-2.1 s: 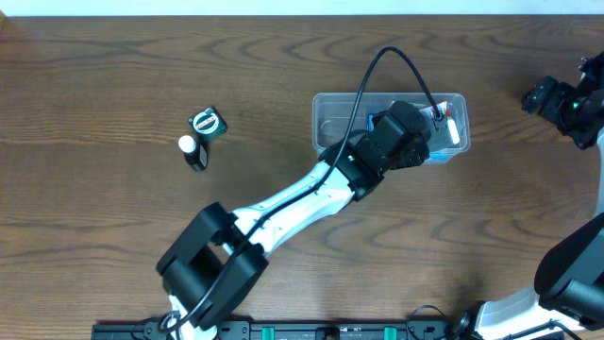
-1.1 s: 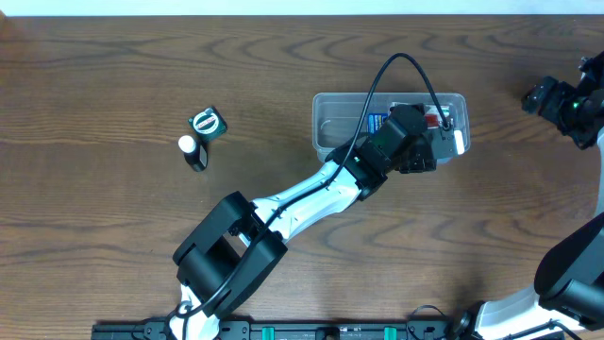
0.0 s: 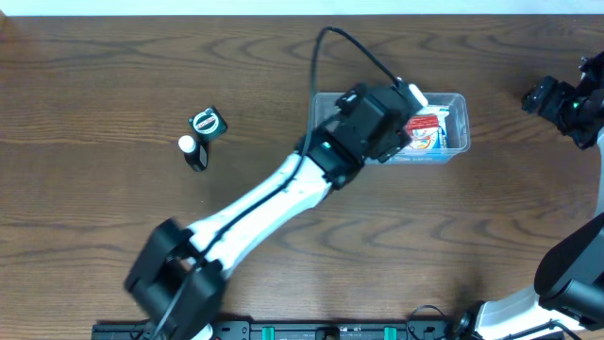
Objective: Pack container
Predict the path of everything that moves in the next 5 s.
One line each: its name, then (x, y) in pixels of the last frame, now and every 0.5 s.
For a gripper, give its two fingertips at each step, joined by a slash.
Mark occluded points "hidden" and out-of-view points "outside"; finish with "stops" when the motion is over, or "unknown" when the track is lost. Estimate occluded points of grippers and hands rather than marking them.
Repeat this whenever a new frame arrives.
red medicine box: (416, 127) (416, 127) (416, 127) (416, 127) (417, 129) (420, 132) (423, 136) stops
robot's left gripper: (365, 90)/(396, 125) (331, 50)/(374, 78) (350, 72)/(387, 97) (351, 87)/(385, 110) (354, 93)/(387, 117) (373, 104)/(405, 130) (380, 106)/(412, 133) (376, 103)/(408, 131) (375, 101)/(407, 128) (382, 110)/(411, 140) (386, 105)/(415, 135)

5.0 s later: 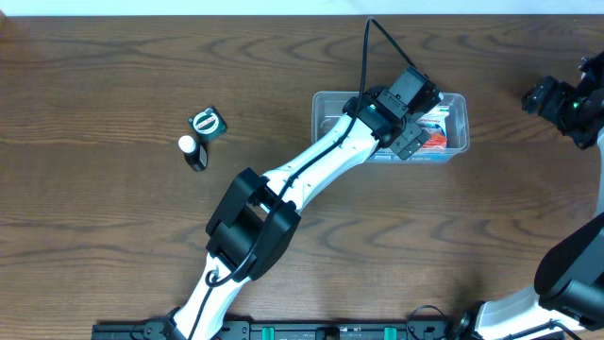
robot's left gripper: (386, 105)/(415, 135) (387, 95)/(416, 126) (385, 96)/(414, 127) (386, 103)/(414, 134) (376, 102)/(404, 134) (274, 35)/(320, 57) (187, 76)/(233, 76) (195, 117)/(234, 101) (187, 138)/(221, 116) (189, 138)/(224, 117) (191, 140)/(223, 122)

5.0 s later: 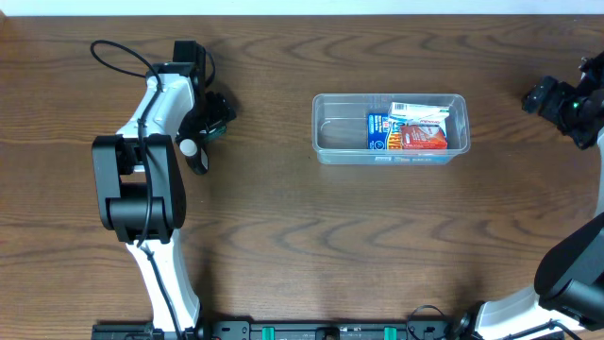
small green box with round white logo: (208, 125) (212, 125) (216, 124) (222, 120) (227, 117) hidden hidden hidden hidden hidden hidden
robot's left gripper: (191, 140)/(223, 122) (202, 136)/(226, 124) (208, 134)/(229, 123) (208, 133)/(231, 127) (242, 101)/(267, 102) (311, 103)/(337, 105) (362, 115)/(388, 118) (372, 129)/(397, 132) (373, 126)/(400, 130) (378, 128)/(410, 134) (377, 127)/(409, 134)

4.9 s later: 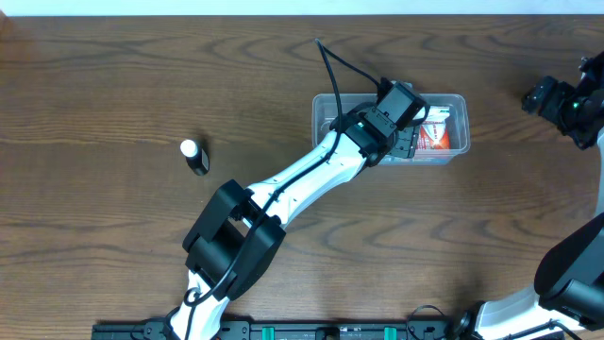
dark bottle with white cap: (195, 158) (195, 158) (195, 158) (195, 158) (195, 158) (201, 148) (211, 133) (221, 117) (313, 101) hidden hidden
robot's left gripper: (378, 128)/(410, 134) (364, 119)/(396, 125) (270, 92)/(312, 94) (175, 135)/(222, 127) (170, 152)/(214, 144) (183, 154)/(206, 150) (190, 153)/(200, 151) (210, 112)/(220, 110) (304, 98)/(314, 99) (334, 110)/(344, 112) (331, 121)/(341, 122)

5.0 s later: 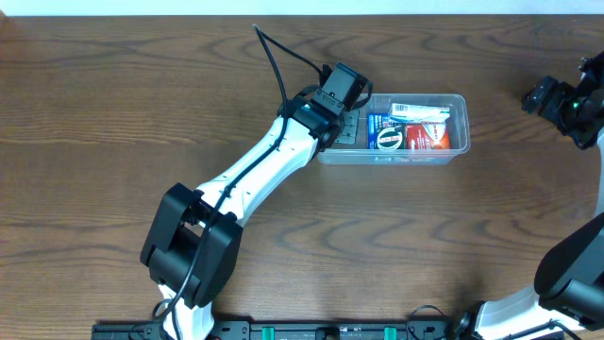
robot's left gripper: (331, 121)/(341, 122) (329, 125)/(339, 126) (333, 129)/(343, 131) (331, 131)/(347, 133) (324, 130)/(356, 134) (300, 114)/(349, 129) (210, 177)/(264, 200) (204, 199)/(259, 221) (146, 153)/(203, 144) (135, 185)/(186, 173) (142, 189)/(190, 179)

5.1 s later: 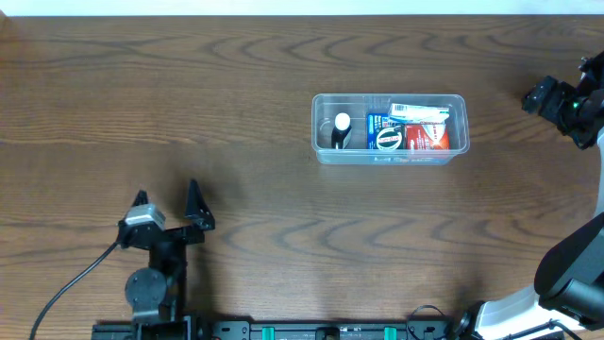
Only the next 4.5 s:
robot's right gripper: (526, 98)/(568, 122) (526, 98)/(568, 122) (526, 98)/(568, 122) (521, 95)/(563, 118) (467, 76)/(522, 82) (460, 130)/(528, 114) (441, 179)/(502, 167) (429, 192)/(483, 182) stops

